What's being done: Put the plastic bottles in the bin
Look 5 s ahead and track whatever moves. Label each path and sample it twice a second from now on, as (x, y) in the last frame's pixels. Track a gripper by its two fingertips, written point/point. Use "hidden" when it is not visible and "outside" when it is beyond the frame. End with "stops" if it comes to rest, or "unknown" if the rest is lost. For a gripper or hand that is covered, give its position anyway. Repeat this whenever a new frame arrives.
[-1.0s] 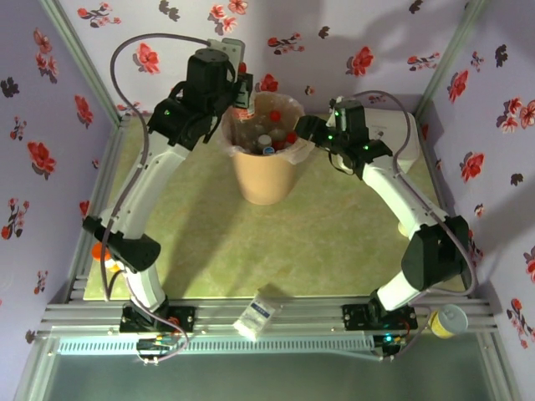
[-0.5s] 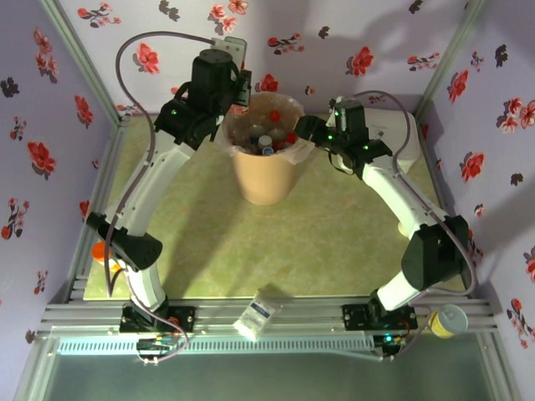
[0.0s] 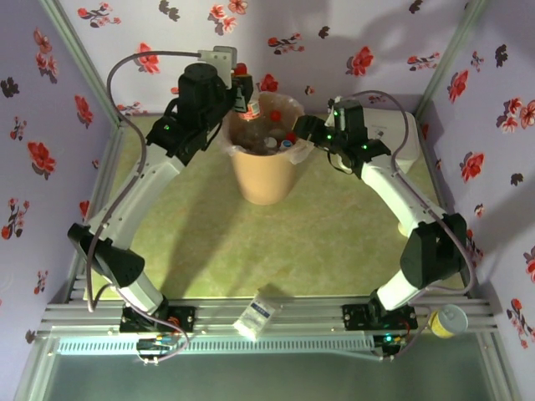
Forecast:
clear plastic bottle with red cap and red label: (248, 109) (267, 113) (269, 115) (270, 118) (272, 119) (276, 119) (262, 125) (264, 125) stops
robot's left gripper: (239, 78)/(248, 79) (262, 85)/(271, 87) (254, 86)/(263, 86) (261, 88)/(270, 89) (265, 97)/(273, 98) (270, 100)/(278, 100) (245, 108)/(252, 108) (219, 122)/(236, 119) (193, 101)/(220, 98) (157, 144)/(191, 142) (146, 190)/(178, 189)
robot's right gripper: (298, 126)/(315, 134) (297, 126)/(313, 134) (296, 126)/(312, 134) (296, 126)/(312, 134) (296, 126)/(312, 135) (295, 122)/(310, 132) (294, 120)/(309, 130) (293, 118)/(307, 128) (293, 112)/(309, 120) (320, 128)/(350, 131) (361, 181)/(392, 185)

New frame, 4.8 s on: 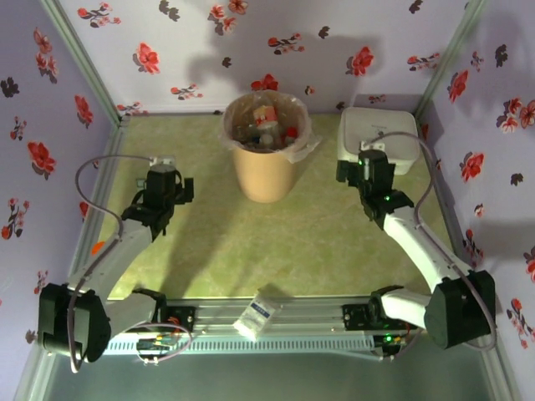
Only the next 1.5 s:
robot's left gripper: (150, 181)/(183, 180) (146, 193)/(177, 192) (139, 191)/(169, 187) (140, 187)/(170, 183)
robot's right gripper: (347, 162)/(379, 165) (357, 186)/(387, 189) (364, 181)/(393, 187) (365, 182)/(394, 189)

